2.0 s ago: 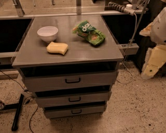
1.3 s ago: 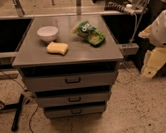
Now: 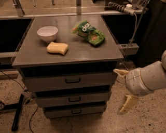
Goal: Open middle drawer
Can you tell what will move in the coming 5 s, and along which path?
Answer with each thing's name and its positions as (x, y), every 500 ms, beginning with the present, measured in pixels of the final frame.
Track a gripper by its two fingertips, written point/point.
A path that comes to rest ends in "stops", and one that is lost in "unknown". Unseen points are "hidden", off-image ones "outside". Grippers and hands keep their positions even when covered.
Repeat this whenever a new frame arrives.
robot gripper: (114, 70)/(119, 114) (112, 72)/(117, 113) (110, 75)/(113, 111) (108, 77)/(111, 110) (107, 80)/(109, 110) (105, 83)/(107, 112) (102, 85)/(105, 115) (99, 87)/(101, 115) (95, 88)/(98, 115) (94, 88)/(97, 113) (93, 88)/(96, 112)

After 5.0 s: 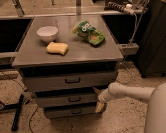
gray drawer with black handle: (74, 98) (74, 98) (74, 98) (74, 100) (74, 102) (74, 101) (74, 101) (73, 100) (73, 101) (74, 102) (73, 103)
robot gripper: (93, 88)/(96, 112) (93, 88)/(95, 110) (93, 89)/(94, 105) (93, 93)/(94, 101) (94, 96)/(94, 104) (94, 96)/(94, 103) (94, 95)/(94, 102) (95, 92)/(95, 109) (98, 92)/(97, 114) (98, 97)/(98, 108) (98, 99)/(98, 106)

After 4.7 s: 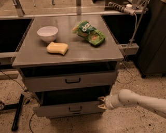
gray drawer with black handle: (73, 103) (73, 103) (73, 103) (73, 103) (73, 103) (73, 103) (73, 104) (73, 106) (73, 107) stops
robot gripper: (98, 98)/(98, 106) (98, 99)/(98, 107) (98, 100)/(98, 107) (97, 100)/(97, 108) (97, 99)/(97, 113) (98, 97)/(99, 117) (98, 100)/(98, 113) (98, 104)/(99, 112) (99, 107)/(99, 114) (99, 108)/(100, 115) (99, 107)/(100, 118)

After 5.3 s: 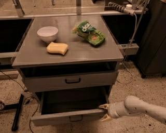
gray drawer with black handle: (73, 107) (73, 107) (73, 108) (73, 110) (73, 111) (73, 111) (73, 111) (74, 110) (74, 111) (74, 113) (74, 115)
robot gripper: (99, 107)/(100, 121) (100, 105)/(102, 123) (100, 108)/(102, 122) (100, 113)/(101, 120) (101, 115)/(101, 122) (101, 115)/(101, 122) (100, 115)/(101, 122) (101, 110)/(105, 130) (104, 112)/(109, 132) (103, 118)/(104, 131) (104, 123)/(104, 131)

